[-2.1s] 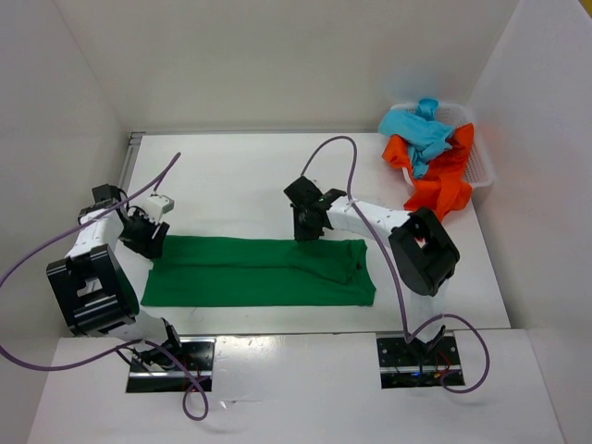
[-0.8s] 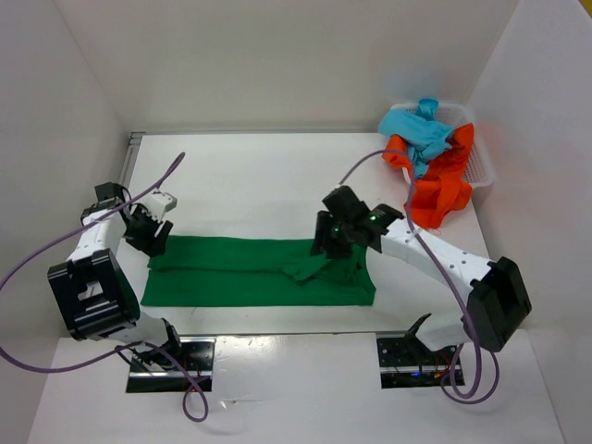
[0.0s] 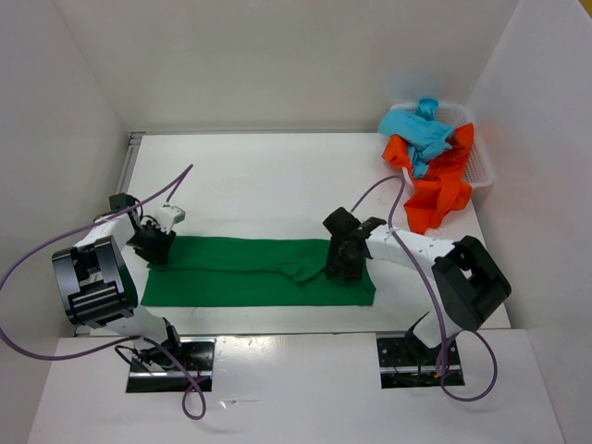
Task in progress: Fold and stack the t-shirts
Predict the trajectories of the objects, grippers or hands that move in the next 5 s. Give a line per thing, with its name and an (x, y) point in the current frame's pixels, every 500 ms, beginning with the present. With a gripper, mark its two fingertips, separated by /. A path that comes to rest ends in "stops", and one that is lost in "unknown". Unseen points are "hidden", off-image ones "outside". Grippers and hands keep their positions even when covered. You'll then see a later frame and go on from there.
robot's left gripper: (160, 257)/(167, 262) (162, 261)/(162, 261) (150, 247)/(165, 257) (250, 209)/(250, 236) (316, 294)/(304, 305) (316, 285)/(305, 296) (304, 281)/(295, 290) (301, 287)/(301, 288) (304, 272)/(304, 272) (299, 262)/(299, 262) (291, 243)/(294, 260)
robot's right gripper: (329, 276)/(344, 280) (339, 279)/(341, 279) (337, 272)/(354, 278) (350, 251)/(359, 254) (346, 240)/(355, 244) (344, 242)/(354, 246) (342, 241)/(352, 245) (343, 243)/(352, 246) stops

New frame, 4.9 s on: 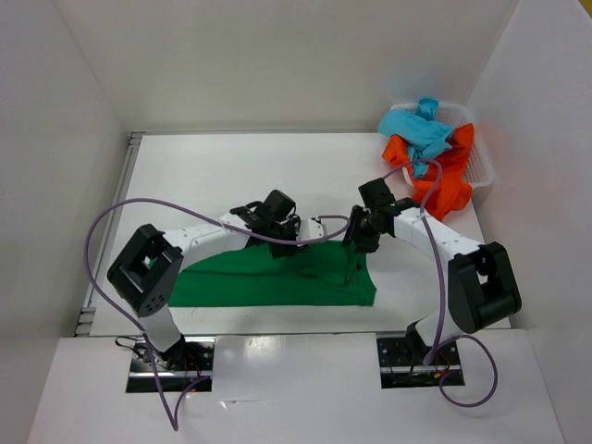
green t-shirt: (258, 272) (258, 272) (258, 272) (258, 272) (251, 265) (244, 254) (239, 228) (252, 216) (255, 219) stops
robot's left gripper: (293, 247)/(293, 256) (255, 219)/(266, 242) (148, 227)/(173, 238) (142, 227)/(165, 236) (160, 239)/(160, 239) (151, 244)/(152, 245) (148, 256)/(150, 257) (171, 259)/(177, 263) (170, 263)/(185, 271) (149, 239)/(172, 246) (150, 236)/(174, 242)
robot's right gripper: (342, 245)/(354, 250) (352, 243)/(370, 253) (353, 279)/(372, 295) (353, 291)/(371, 306) (357, 295)/(357, 295) (346, 248)/(346, 248) (327, 186)/(327, 186) (322, 156)/(328, 158) (324, 140)/(351, 145) (254, 270)/(278, 268) (223, 298)/(243, 293)

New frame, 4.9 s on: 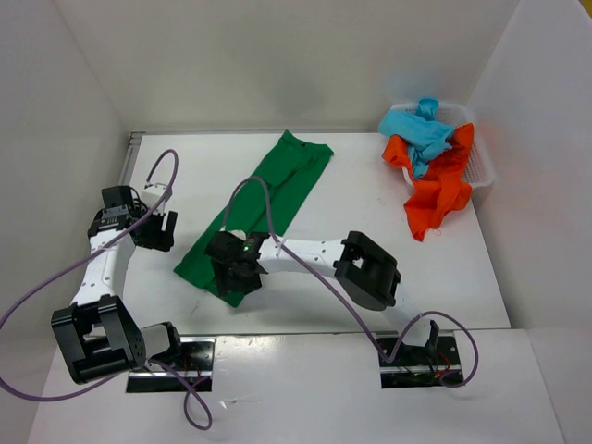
green t-shirt: (255, 219) (255, 219) (255, 219) (262, 222) (273, 228) (285, 234) (290, 237) (290, 237) (290, 237) (290, 222) (291, 209)
robot's left gripper: (150, 236)/(173, 242) (151, 235)/(174, 242) (151, 234)/(174, 241) (171, 232)/(191, 243) (242, 235)/(242, 261) (258, 279)/(243, 293) (256, 312)/(242, 318) (268, 312)/(255, 317) (264, 314)/(261, 315) (277, 282)/(276, 282) (274, 219)/(274, 220)
robot's right gripper: (224, 297)/(244, 292) (230, 302)/(246, 299) (237, 301)/(241, 300) (261, 300)/(261, 300) (318, 315)/(318, 315) (311, 312)/(334, 316) (310, 311)/(332, 315) (311, 312)/(332, 315) (315, 318)/(325, 319) (316, 294)/(316, 294) (315, 226)/(315, 226)

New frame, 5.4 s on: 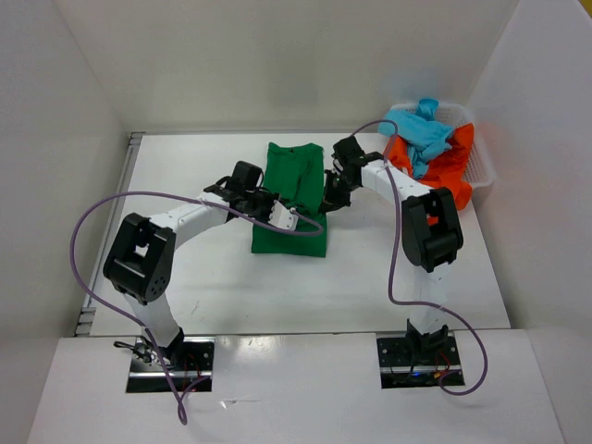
green t-shirt: (291, 200) (291, 200) (291, 200) (291, 200) (291, 200) (291, 200) (291, 200) (291, 200) (291, 201) (295, 228) (301, 256)
robot's left gripper: (276, 207)/(276, 207) (277, 195)/(274, 209) (262, 169)/(259, 196) (257, 228)/(248, 255) (256, 228)/(247, 256) (261, 232)/(248, 257) (263, 243)/(260, 248) (265, 246)/(264, 247) (266, 249)/(266, 249) (264, 268)/(264, 268) (266, 282)/(266, 282)
robot's right gripper: (320, 212)/(320, 212) (313, 209)/(323, 211) (331, 184)/(334, 184) (310, 216)/(310, 216) (313, 185)/(313, 185) (329, 214)/(339, 217) (317, 244)/(334, 248) (312, 248)/(329, 253) (319, 253)/(319, 253) (327, 276)/(327, 276) (336, 305)/(336, 305)

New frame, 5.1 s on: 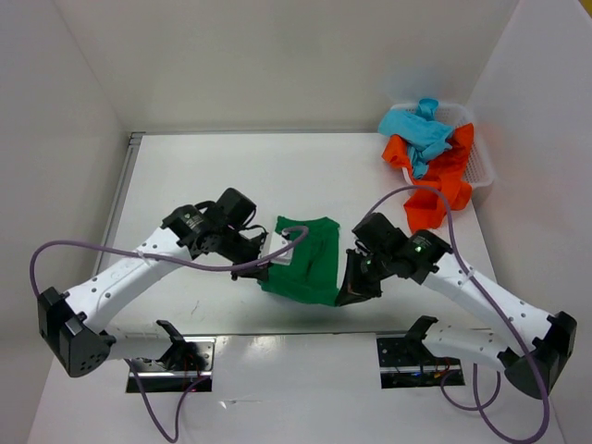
green t-shirt: (302, 260) (304, 255) (305, 251) (306, 243) (306, 239) stops
robot's left gripper: (268, 279)/(268, 279) (273, 248)/(273, 248) (273, 228)/(273, 228) (271, 219)/(271, 219) (266, 202)/(278, 216) (273, 219)/(285, 239) (279, 259)/(287, 272) (275, 247)/(285, 269) (253, 236)/(270, 247) (271, 241)/(285, 243) (283, 241)/(285, 242)
robot's right gripper: (337, 302)/(337, 302) (344, 256)/(344, 256) (335, 231)/(335, 231) (333, 217)/(333, 217) (327, 203)/(341, 209) (330, 224)/(330, 224) (330, 256)/(330, 256) (331, 257)/(331, 257) (331, 242)/(334, 243) (335, 246)/(337, 247) (343, 236)/(345, 237)

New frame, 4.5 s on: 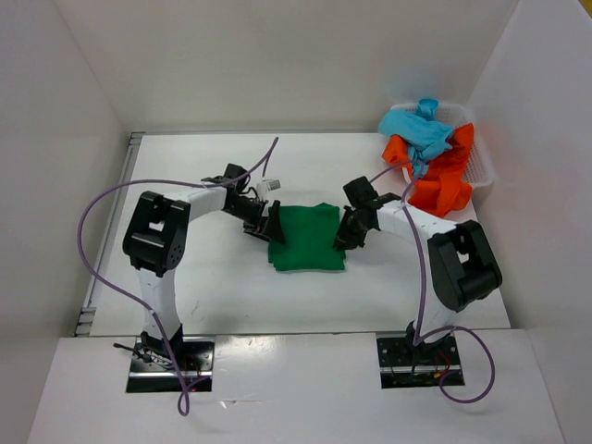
green t-shirt: (306, 239) (307, 236) (286, 223) (211, 189) (171, 163) (162, 156) stops
robot's left gripper: (271, 241)/(285, 243) (283, 241)/(285, 242) (259, 225)/(259, 225) (181, 192)/(181, 192) (143, 170)/(143, 170) (120, 154)/(142, 162) (115, 153)/(142, 160) (143, 102)/(172, 115) (214, 133)/(232, 146) (253, 209)/(267, 226) (248, 207)/(264, 227)
robot's right gripper: (335, 246)/(337, 247) (343, 236)/(345, 237) (353, 230)/(356, 231) (355, 232)/(357, 233) (352, 231)/(354, 232) (342, 231)/(344, 232) (338, 232)/(341, 233) (338, 227)/(341, 228) (350, 210)/(364, 216) (401, 153)/(424, 171) (422, 159)/(443, 179)

